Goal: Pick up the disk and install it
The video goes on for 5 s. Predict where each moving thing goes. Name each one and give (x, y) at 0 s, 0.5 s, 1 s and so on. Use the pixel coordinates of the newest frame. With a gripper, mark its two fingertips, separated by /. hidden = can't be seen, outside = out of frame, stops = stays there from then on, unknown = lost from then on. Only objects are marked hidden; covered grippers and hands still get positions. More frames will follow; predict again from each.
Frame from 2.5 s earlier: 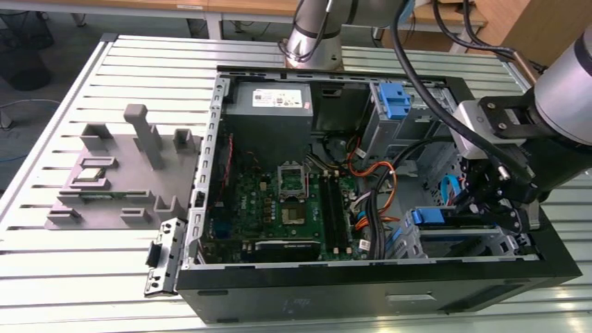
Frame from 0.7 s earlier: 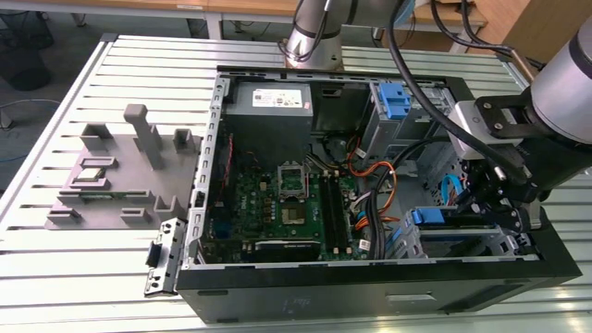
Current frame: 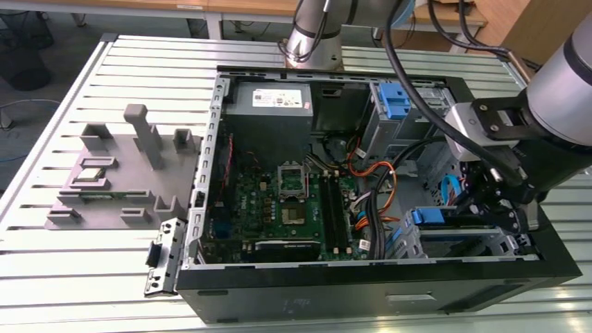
multicolored SATA power cable: (455, 193) (455, 193) (455, 192) (455, 192) (455, 192) (455, 192) (457, 191) (461, 187) (464, 183) stops
gripper: (465, 205)/(467, 209) (463, 205)/(465, 210) (462, 207)/(464, 211) (462, 207)/(464, 211) (461, 207)/(463, 212) (461, 207)/(463, 212) (461, 204)/(465, 214) (468, 197)/(472, 207) (472, 192)/(476, 203) (477, 192)/(482, 203) (480, 193)/(484, 203)

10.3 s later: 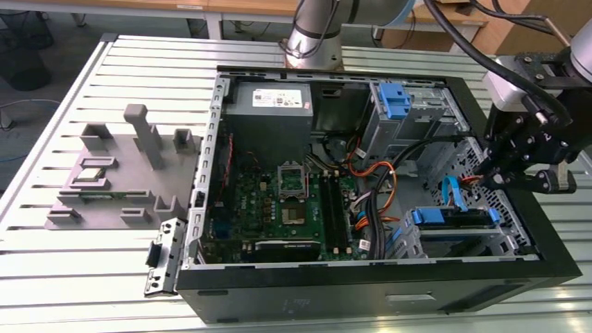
gripper: (485, 174)/(489, 183) (486, 173)/(490, 183) (487, 173)/(491, 182) (492, 166)/(496, 175) (500, 166)/(504, 175) (500, 168)/(505, 178) (498, 171)/(503, 180) (496, 173)/(500, 183) (493, 176)/(497, 185) stops

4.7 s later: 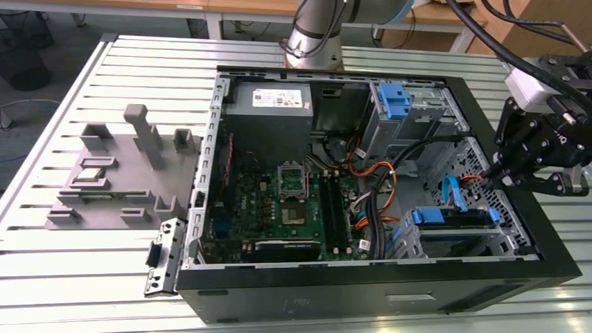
multicolored SATA power cable: (470, 179) (470, 179) (469, 180) (465, 182) (466, 186) (466, 190) (466, 193) stops
gripper: (493, 177)/(497, 186) (494, 179)/(496, 183) (491, 179)/(493, 183) (484, 181)/(486, 186) (486, 190)/(488, 195) (485, 197)/(487, 202) (483, 202)/(485, 207) (481, 203)/(483, 208) stops

